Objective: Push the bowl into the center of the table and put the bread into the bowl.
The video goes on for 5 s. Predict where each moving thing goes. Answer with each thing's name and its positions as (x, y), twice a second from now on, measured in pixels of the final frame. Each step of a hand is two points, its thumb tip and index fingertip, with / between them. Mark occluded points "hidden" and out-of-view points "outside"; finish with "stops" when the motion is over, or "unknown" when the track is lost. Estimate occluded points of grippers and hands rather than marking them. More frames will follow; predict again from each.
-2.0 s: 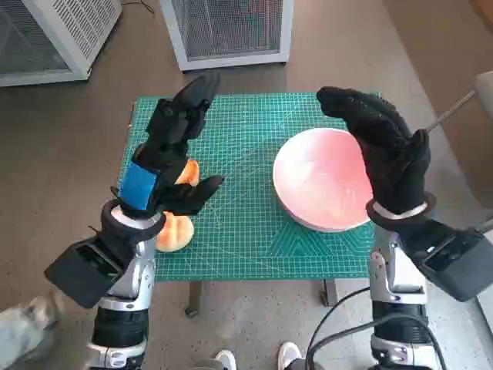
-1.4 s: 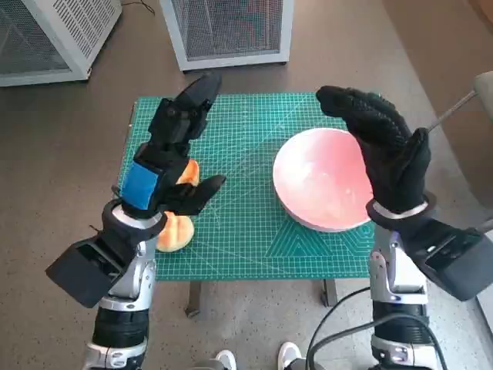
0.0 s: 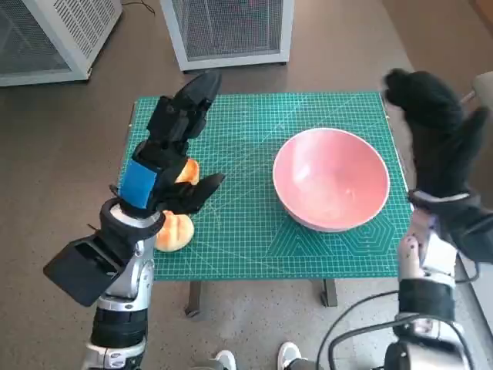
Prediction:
pink bowl: (330, 180) (330, 180) (329, 180) (327, 181) (313, 182) (292, 185) (271, 187) (263, 189) stops
left robot hand: (223, 176)/(218, 73) (220, 176)/(214, 76) (213, 177)/(207, 77) (206, 180)/(200, 78) (197, 183)/(189, 82) (187, 187)/(176, 87) (176, 191)/(163, 93) (175, 192)/(159, 96) (173, 189)/(153, 95) (168, 177)/(146, 86) (173, 166)/(155, 74)
right robot hand: (485, 109)/(391, 74) (491, 109)/(426, 85) (481, 124)/(425, 108) (451, 137)/(406, 125) (422, 137)/(383, 129) (394, 129)/(357, 123) (366, 121)/(331, 118) (355, 113)/(320, 112) (373, 93)/(328, 85) (406, 84)/(325, 59) (422, 129)/(319, 90)

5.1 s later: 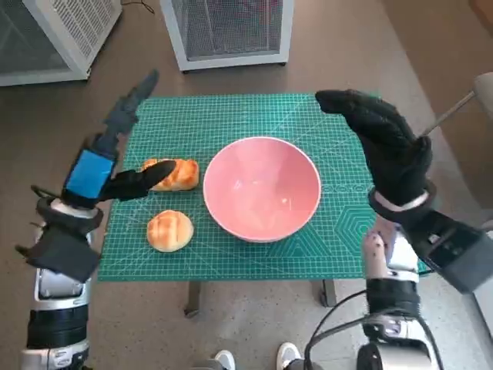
oblong ridged bread roll: (170, 174) (170, 174) (170, 174) (170, 174) (170, 174) (170, 174) (170, 174) (168, 174) (163, 165) (169, 127) (183, 119)
left robot hand: (174, 163)/(156, 72) (182, 180)/(183, 101) (171, 182)/(180, 110) (169, 187)/(183, 126) (166, 190)/(184, 138) (164, 192)/(186, 148) (167, 190)/(188, 148) (167, 189)/(187, 156) (163, 180)/(183, 150) (164, 143)/(185, 107) (180, 136)/(200, 96)
right robot hand: (425, 138)/(317, 96) (434, 146)/(322, 99) (435, 147)/(324, 100) (439, 150)/(329, 103) (437, 152)/(328, 106) (435, 155)/(326, 109) (433, 158)/(326, 112) (433, 161)/(325, 115) stops

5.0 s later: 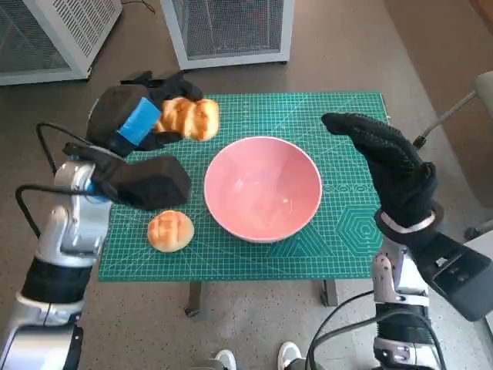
oblong ridged bread roll: (183, 119) (230, 150) (255, 177) (256, 189) (257, 195) (258, 200) (258, 203) (257, 205) stops
left robot hand: (180, 136)/(200, 96) (219, 163)/(249, 132) (242, 188)/(276, 163) (242, 198)/(279, 166) (226, 206)/(264, 157) (201, 214)/(237, 144) (184, 224)/(218, 143) (179, 235)/(210, 161) (174, 247)/(201, 179) (167, 254)/(197, 192) (163, 250)/(194, 201)

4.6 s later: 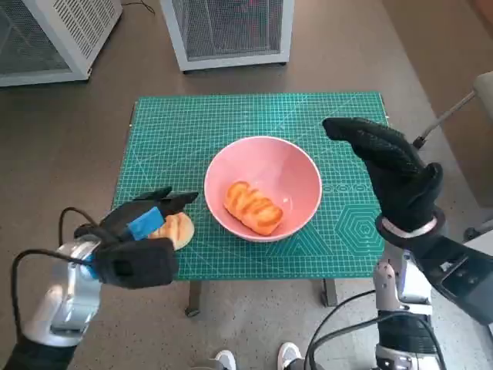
round bread bun: (170, 231) (169, 229) (167, 226) (166, 213) (186, 190) (228, 170) (260, 169) (269, 179) (274, 184) (278, 177) (278, 177)
left robot hand: (165, 254)/(197, 194) (163, 249)/(192, 203) (160, 243)/(188, 208) (162, 233)/(187, 197) (182, 212)/(209, 171) (220, 190)/(253, 150) (250, 189)/(285, 152) (259, 198)/(293, 155) (259, 202)/(292, 147) (257, 199)/(283, 129) (249, 176)/(253, 76)
right robot hand: (437, 164)/(324, 122) (439, 167)/(326, 124) (439, 168)/(327, 126) (439, 167)/(327, 126) (436, 166)/(325, 126) (433, 165)/(322, 126) (433, 167)/(322, 127) (433, 170)/(323, 128) (434, 170)/(325, 128) (436, 168)/(325, 125) (439, 150)/(324, 106)

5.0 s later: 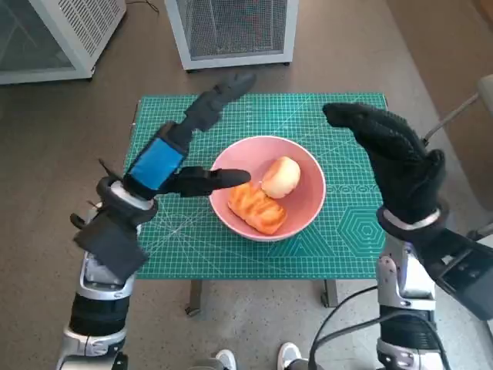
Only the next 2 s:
left robot hand: (250, 177)/(254, 77) (241, 164)/(236, 59) (232, 160)/(227, 53) (223, 163)/(223, 56) (218, 163)/(220, 56)
right robot hand: (439, 151)/(324, 108) (442, 131)/(326, 85) (441, 123)/(326, 75) stops

